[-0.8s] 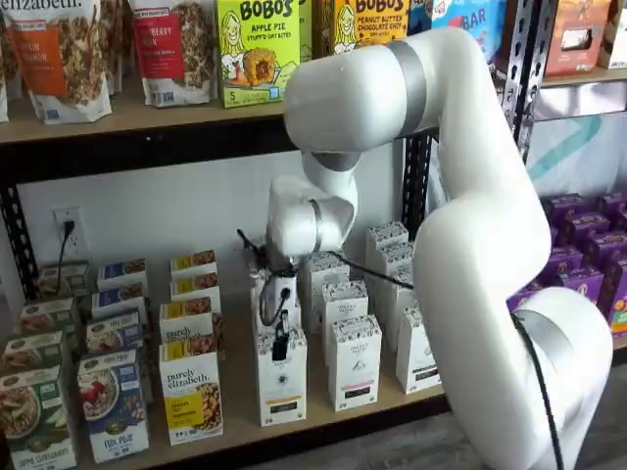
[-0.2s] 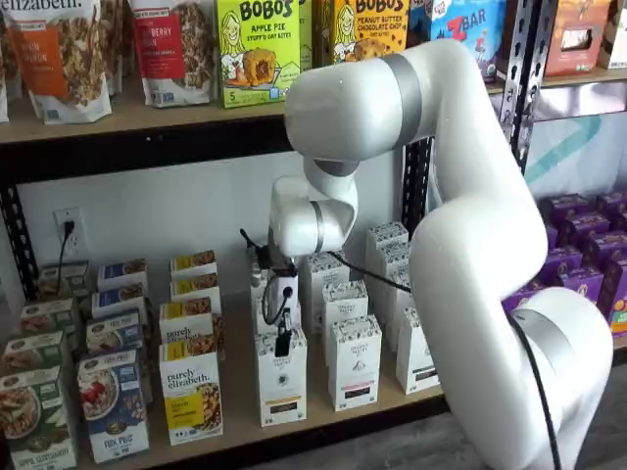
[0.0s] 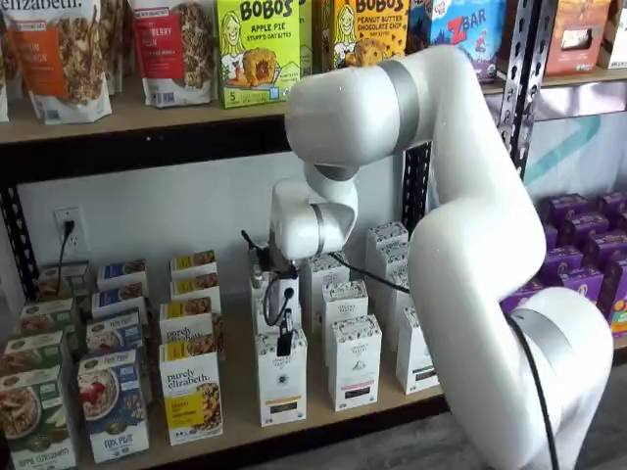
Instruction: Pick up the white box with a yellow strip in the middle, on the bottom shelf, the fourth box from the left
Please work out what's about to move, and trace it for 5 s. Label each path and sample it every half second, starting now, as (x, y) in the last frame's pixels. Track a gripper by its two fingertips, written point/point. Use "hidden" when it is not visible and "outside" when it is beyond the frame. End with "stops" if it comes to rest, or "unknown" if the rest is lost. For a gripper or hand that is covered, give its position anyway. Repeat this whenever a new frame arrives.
gripper: (284, 350)/(276, 320) (286, 347)/(278, 318) (286, 351)/(278, 322) (287, 356)/(279, 327) (287, 359)/(279, 330) (289, 361)/(281, 332) (286, 363)/(279, 337) (285, 365)/(278, 341) (284, 365)/(278, 341) (284, 364)/(279, 345) (284, 366)/(280, 348)

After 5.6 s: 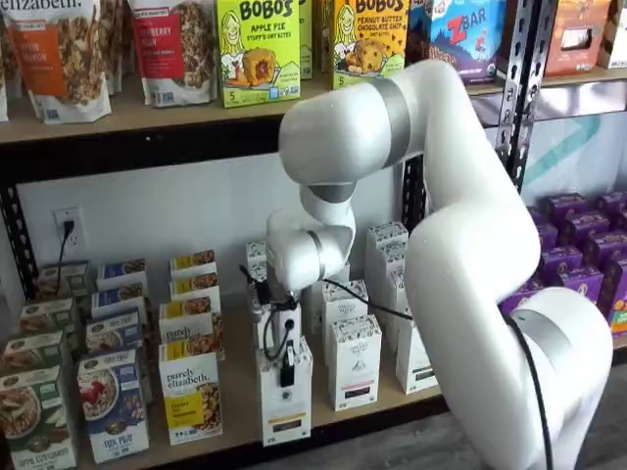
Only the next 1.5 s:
white box with yellow strip: (285, 393) (293, 401) (300, 401) (304, 400)
gripper: (287, 378)/(282, 359) (295, 387)/(289, 367) (305, 385)/(299, 364) unknown

